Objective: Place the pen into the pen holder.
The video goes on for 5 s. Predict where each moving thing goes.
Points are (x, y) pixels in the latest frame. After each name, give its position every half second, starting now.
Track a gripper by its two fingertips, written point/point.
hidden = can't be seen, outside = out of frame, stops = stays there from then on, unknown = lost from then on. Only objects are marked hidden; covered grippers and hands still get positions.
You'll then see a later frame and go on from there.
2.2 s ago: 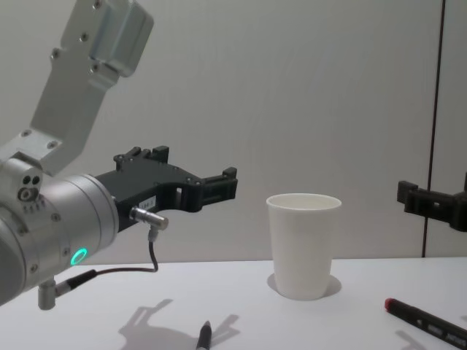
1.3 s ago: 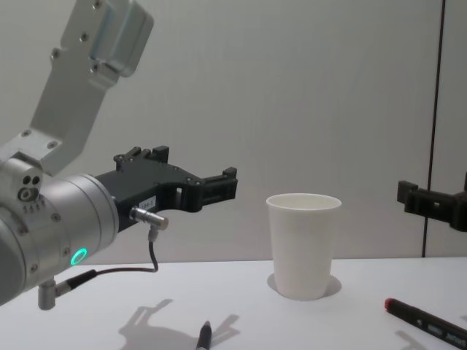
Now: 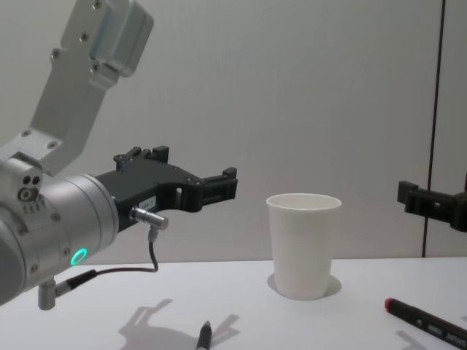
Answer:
right gripper: (404, 191)/(466, 181) (419, 205)/(466, 194) (438, 221)/(466, 210) (463, 241)/(466, 230) outside outside (450, 307)/(466, 296) (426, 325)/(466, 311) (413, 334)/(466, 317) (414, 333)/(464, 318) (414, 332)/(462, 319)

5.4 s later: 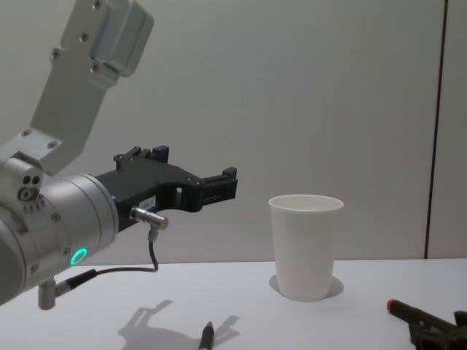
black marker with red ends: (440, 328) (440, 328) (440, 328) (451, 330) (446, 315) (425, 271) (394, 211) (359, 145) (329, 127) (305, 131) (289, 137)
right gripper: (414, 332)/(460, 319) (425, 334)/(465, 321) (435, 334)/(465, 323) (442, 331)/(462, 322) (433, 311)/(452, 305) (411, 265)/(430, 257) (383, 208)/(402, 199) (352, 149)/(372, 139) (323, 133)/(341, 122) (299, 136)/(316, 126) (283, 142)/(299, 132)

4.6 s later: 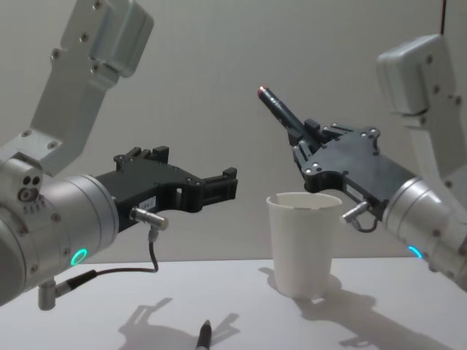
black marker with red ends: (301, 132) (286, 139) (272, 145) (263, 147) (259, 150) (279, 182) (306, 222) (301, 221) (296, 221) (290, 221) (286, 221)
right gripper: (294, 137)/(311, 127) (281, 143)/(297, 133) (267, 149)/(282, 140) (258, 153)/(273, 143) (253, 154)/(269, 144) (247, 159)/(272, 142) (240, 162)/(281, 134) (240, 156)/(289, 126) (252, 154)/(308, 123) (283, 159)/(344, 131) (309, 162)/(373, 138)

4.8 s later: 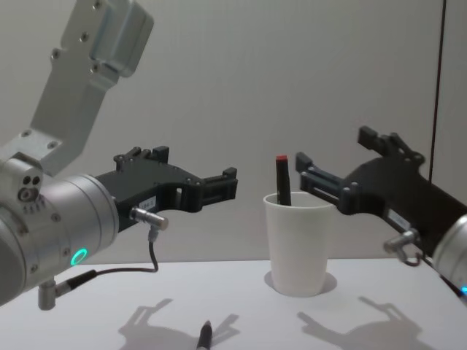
left gripper: (163, 153)/(231, 175) (163, 153)/(231, 175) (163, 153)/(231, 175) (163, 153)/(231, 175) (164, 158)/(233, 179) (165, 162)/(235, 183) (164, 174)/(236, 195) (154, 215)/(231, 236) (146, 258)/(228, 279) (151, 293)/(237, 311) (173, 309)/(260, 328)
right gripper: (301, 161)/(366, 136) (320, 163)/(385, 141) (360, 171)/(426, 154) (390, 182)/(458, 170) (395, 185)/(461, 174) (400, 188)/(464, 178) (404, 191)/(466, 181) stops

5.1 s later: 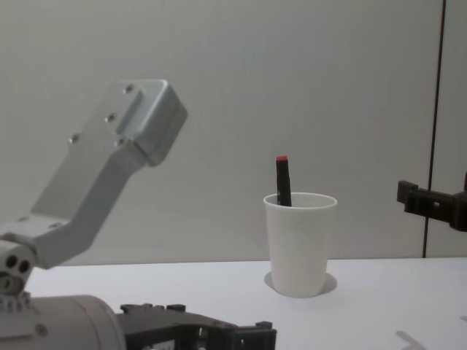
black pen with silver tip: hidden (201, 349) (201, 349) (201, 349) (201, 349) (201, 349) (201, 349) (201, 349) (202, 349) (200, 349) (195, 285)
left gripper: (178, 312)/(265, 330) (178, 324)/(264, 342) (172, 338)/(256, 349) (170, 346)/(254, 349) (168, 349)/(250, 349) (166, 349)/(242, 349) (167, 349)/(231, 349) (185, 349)/(208, 349) (193, 349)/(207, 349) (192, 346)/(207, 349) (188, 276)/(206, 280)

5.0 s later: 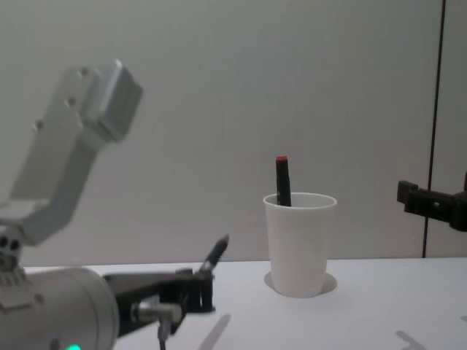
black pen with silver tip: (195, 285) (221, 217) (248, 150) (290, 135) (313, 145) (311, 145) stops
left gripper: (188, 276)/(206, 280) (216, 208)/(230, 211) (243, 139)/(255, 141) (285, 127)/(298, 128) (300, 137)/(318, 141) (298, 137)/(316, 141) stops
right gripper: (404, 191)/(466, 181) (404, 191)/(466, 181) (404, 191)/(466, 181) (404, 191)/(466, 181) (404, 191)/(466, 181) (403, 190)/(466, 180) (401, 179)/(466, 173) (403, 138)/(463, 147) (415, 97)/(457, 135) (404, 79)/(432, 137) (384, 73)/(408, 137)

